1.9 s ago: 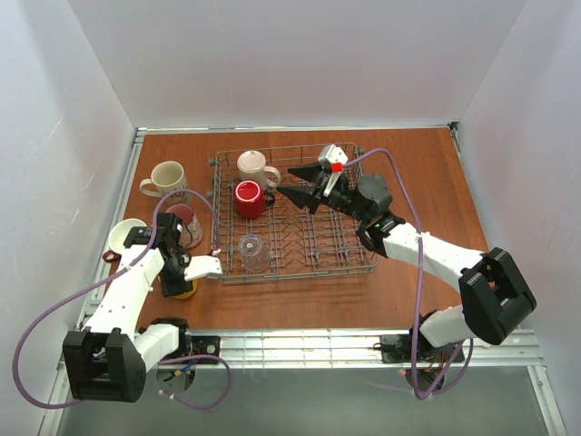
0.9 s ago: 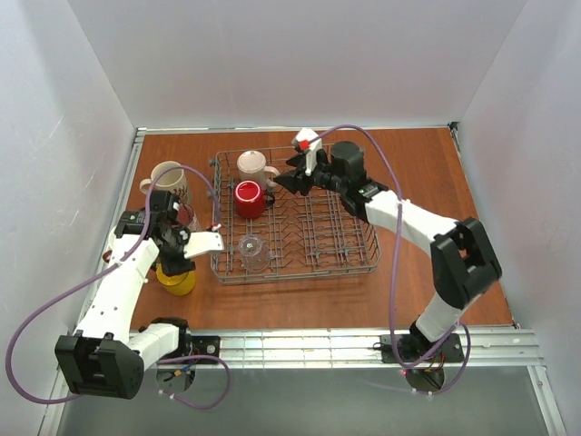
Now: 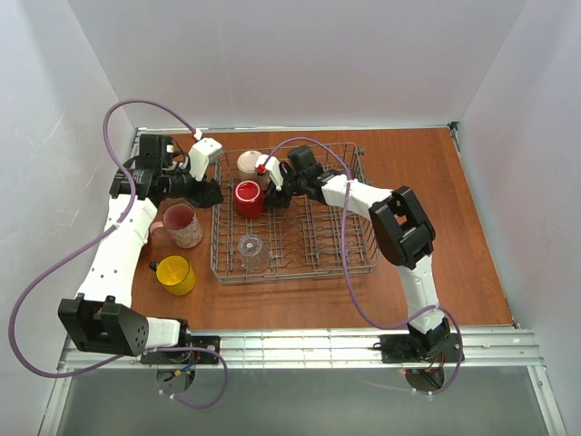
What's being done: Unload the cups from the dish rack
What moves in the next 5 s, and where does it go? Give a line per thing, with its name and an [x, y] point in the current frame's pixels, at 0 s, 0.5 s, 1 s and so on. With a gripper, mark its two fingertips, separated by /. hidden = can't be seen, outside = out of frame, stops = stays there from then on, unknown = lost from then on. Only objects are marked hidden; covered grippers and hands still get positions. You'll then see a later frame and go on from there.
red mug with black handle: [251, 199] [250, 198] [251, 201] [248, 177] [256, 154] [267, 131] [267, 129] [263, 127] [259, 133] [244, 146] [204, 173]
robot's left gripper: [207, 199]/[224, 201] [207, 198]/[224, 201] [208, 198]/[224, 199] [212, 187]/[227, 186] [228, 162]/[241, 156] [246, 147]/[251, 136] [248, 150]/[252, 139] [251, 147]/[254, 137] [258, 142]/[258, 142] [256, 153]/[256, 153] [220, 175]/[220, 175]
robot's right gripper: [265, 202]/[270, 191] [268, 196]/[268, 196] [269, 197]/[269, 197] [266, 182]/[266, 181] [280, 151]/[281, 151] [283, 146]/[283, 145] [281, 147]/[281, 147] [276, 146]/[277, 145] [267, 152]/[268, 152] [260, 162]/[261, 162] [252, 166]/[257, 162]

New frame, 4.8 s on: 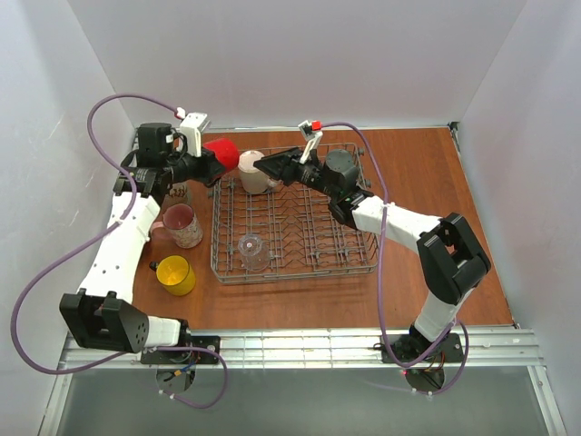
red mug with black handle: [219, 158] [174, 203] hidden [133, 264] [136, 271] [139, 282] [139, 287] stops
robot's left gripper: [226, 172]/[226, 172] [171, 204]/[171, 204] [143, 240]/[143, 240] [127, 270]/[127, 270] [136, 291]/[136, 291] [138, 301]/[138, 301] [137, 303]/[139, 304] [126, 292]/[142, 295] [121, 235]/[138, 236] [152, 199]/[167, 196] [162, 194]/[176, 191]
robot's right gripper: [252, 165]/[257, 162] [255, 173]/[260, 169] [258, 178]/[264, 173] [259, 177]/[265, 171] [259, 178]/[265, 172] [259, 179]/[265, 172] [259, 178]/[266, 171] [259, 179]/[267, 171] [264, 157]/[274, 148] [272, 185]/[280, 174] [271, 173]/[273, 170]

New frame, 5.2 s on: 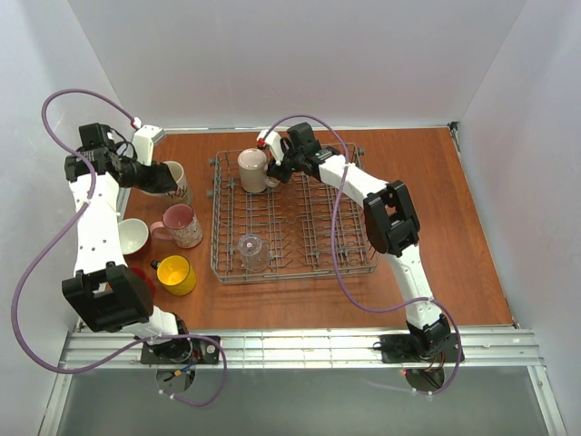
pale pink mug with lavender interior: [256, 172] [261, 173] [271, 164] [272, 135] [268, 124] [266, 124] [265, 121] [265, 129] [264, 137] [251, 142] [219, 136]
robot's left gripper: [164, 193]/[178, 190] [168, 183]/[179, 180] [203, 176]/[212, 173] [223, 154]/[231, 145] [246, 145]/[251, 132] [249, 141]/[252, 130] [252, 124]/[252, 122] [253, 124]/[253, 124] [255, 136]/[255, 136] [252, 144]/[252, 144] [231, 138]/[231, 138]
robot's right gripper: [270, 173]/[271, 171] [274, 177]/[275, 175] [281, 173]/[282, 172] [284, 143]/[286, 143] [277, 140]/[278, 140] [276, 142]/[277, 141] [273, 136]/[274, 136] [271, 141]/[272, 142] [266, 156]/[269, 157] [264, 155]/[275, 157] [269, 155]/[281, 154]

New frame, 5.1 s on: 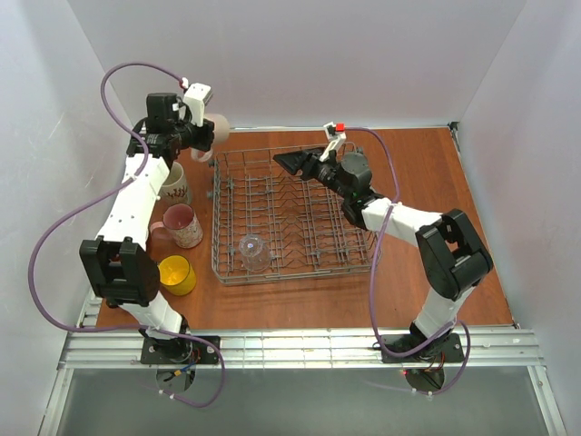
pale pink mug with lavender interior: [209, 134] hidden [128, 156] [133, 171] [133, 182] [134, 186] stops
robot's left gripper: [212, 140]/[212, 140] [125, 140]/[125, 140] [134, 162]/[134, 162] [139, 172]/[139, 172] [143, 186]/[143, 186] [142, 190]/[142, 190] [143, 196]/[143, 196] [141, 198]/[142, 198] [133, 192]/[144, 194] [117, 174]/[132, 176] [114, 159]/[131, 159]
robot's right gripper: [272, 158]/[286, 155] [275, 161]/[291, 155] [277, 167]/[293, 160] [279, 170]/[295, 162] [280, 172]/[295, 164] [281, 173]/[296, 164] [281, 173]/[296, 164] [280, 173]/[296, 164] [280, 174]/[296, 164] [247, 201]/[269, 178] [236, 248]/[253, 221]

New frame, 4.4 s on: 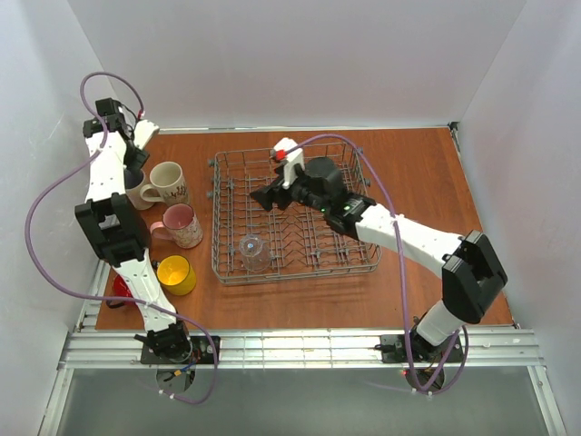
clear drinking glass: [254, 253] [254, 253] [254, 253] [256, 239] [261, 199] [266, 158] [266, 147] [261, 147] [254, 150] [245, 234] [264, 295]
robot's left gripper: [119, 177]/[134, 179] [113, 161]/[130, 161] [123, 157]/[140, 157] [132, 158]/[148, 157] [164, 146]/[175, 143] [238, 162]/[241, 158] [249, 159]/[248, 152] [251, 155]/[251, 155] [252, 162]/[252, 162] [231, 242]/[231, 242] [244, 297]/[244, 297]
robot's right gripper: [252, 194]/[274, 173] [236, 246]/[253, 219] [243, 258]/[259, 231] [244, 256]/[253, 239] [256, 213]/[270, 199] [270, 150]/[284, 146] [267, 144]/[278, 141] [262, 143]/[271, 141] [267, 170]/[283, 166] [279, 178]/[300, 169] [279, 187]/[302, 179]

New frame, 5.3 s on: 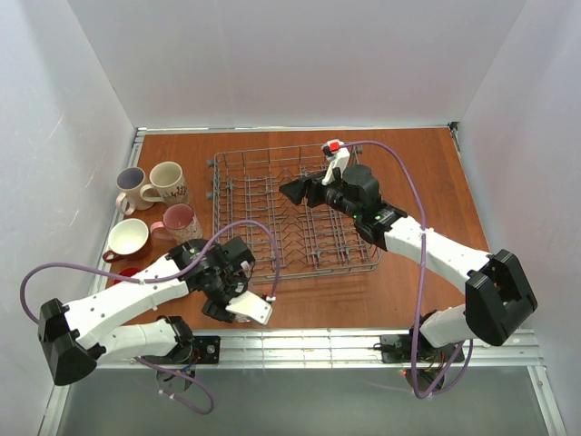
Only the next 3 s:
clear drinking glass: [238, 305] hidden hidden hidden [220, 300] stops
robot's left gripper: [224, 312]/[224, 312] [205, 311]/[205, 311] [205, 306]/[203, 314] [224, 293]/[222, 307] [233, 214]/[244, 225] [162, 200]/[180, 198] [109, 241]/[130, 229]
robot's right gripper: [279, 189]/[303, 182] [285, 187]/[309, 180] [286, 186]/[310, 179] [286, 187]/[310, 180] [313, 180]/[337, 177] [377, 169]/[406, 174] [427, 175]/[459, 186]

